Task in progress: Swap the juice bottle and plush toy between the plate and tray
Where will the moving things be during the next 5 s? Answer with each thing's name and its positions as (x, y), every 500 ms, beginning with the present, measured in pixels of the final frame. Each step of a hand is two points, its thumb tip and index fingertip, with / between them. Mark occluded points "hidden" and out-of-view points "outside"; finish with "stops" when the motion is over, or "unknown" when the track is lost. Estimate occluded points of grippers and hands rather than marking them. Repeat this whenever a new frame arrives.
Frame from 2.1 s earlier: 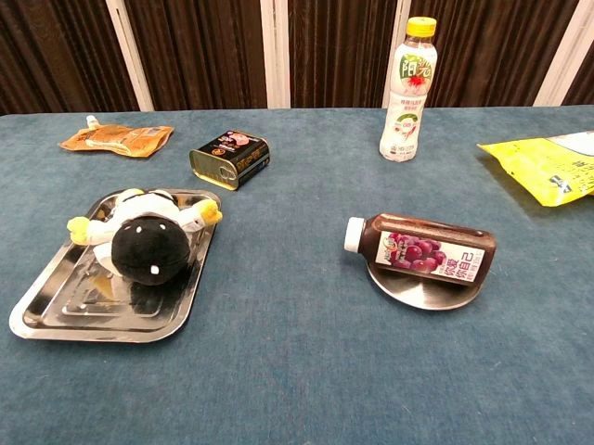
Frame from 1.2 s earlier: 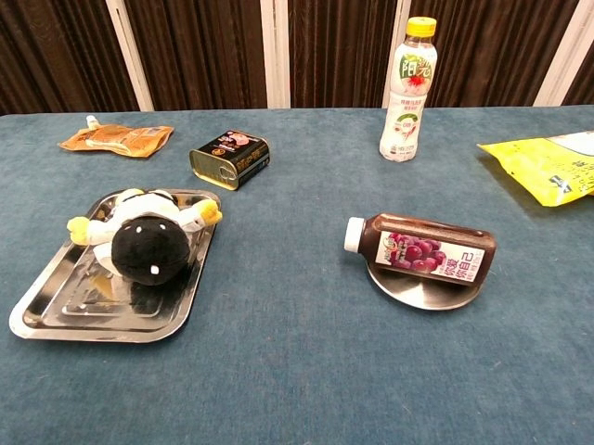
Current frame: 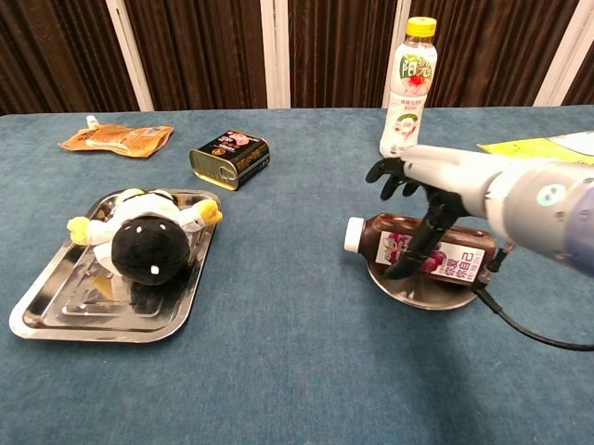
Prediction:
grape juice bottle: (423, 248) (423, 248) (423, 248) (427, 249) (399, 219) (324, 184) (299, 195) stops
left robot hand: outside outside outside outside outside outside outside outside outside (27, 223)/(87, 139) (109, 267)/(161, 194)
right robot hand: (388, 274)/(368, 180) (394, 267)/(384, 184) (399, 277)/(389, 212) (408, 265)/(409, 212) (382, 236)/(385, 184) (316, 199)/(312, 150) (340, 203)/(324, 132) (415, 192)/(393, 95) outside outside outside

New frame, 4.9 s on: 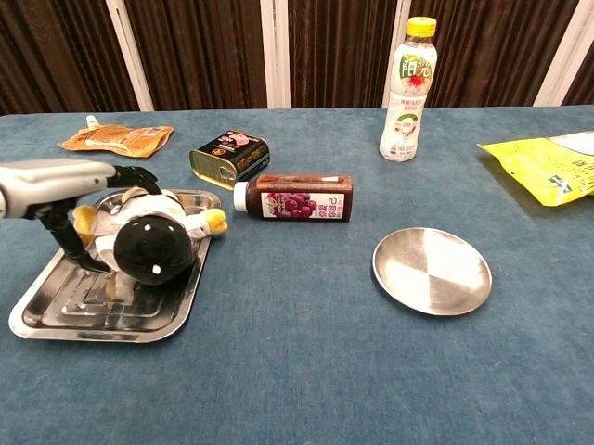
grape juice bottle: (296, 197) (296, 197) (296, 197) (296, 197) (296, 197) (296, 197) (296, 197) (296, 197) (301, 192) (259, 182) (137, 179)
black and white plush toy: (148, 235) (151, 230) (173, 159) (276, 230) (276, 291) (271, 292) (265, 294) stops
left robot hand: (108, 270)/(160, 194) (115, 248)/(170, 197) (122, 184)/(179, 109) (226, 248)/(287, 182) (229, 310)/(302, 244) (211, 253)/(262, 171) (216, 192)/(252, 109) (281, 211)/(304, 140) (311, 220)/(331, 161) (274, 199)/(293, 153) (162, 191)/(179, 146)

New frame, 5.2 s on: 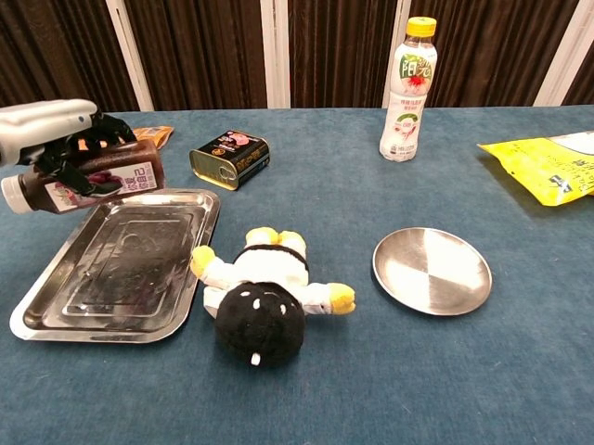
grape juice bottle: (88, 178) (104, 209) (122, 219) stops
black and white plush toy: (265, 294) (265, 294) (265, 294) (265, 294) (265, 294) (271, 296) (289, 286) (361, 219) (429, 219) (435, 248) (431, 255)
left robot hand: (117, 187)/(134, 144) (119, 223)/(142, 170) (101, 241)/(140, 146) outside outside outside outside outside outside outside outside
right robot hand: outside outside outside (415, 286)/(338, 172) (328, 333)/(247, 217) (282, 359)/(213, 255) (311, 335)/(262, 251) (385, 252)/(347, 178) (457, 248)/(416, 177) (472, 275)/(414, 194) outside

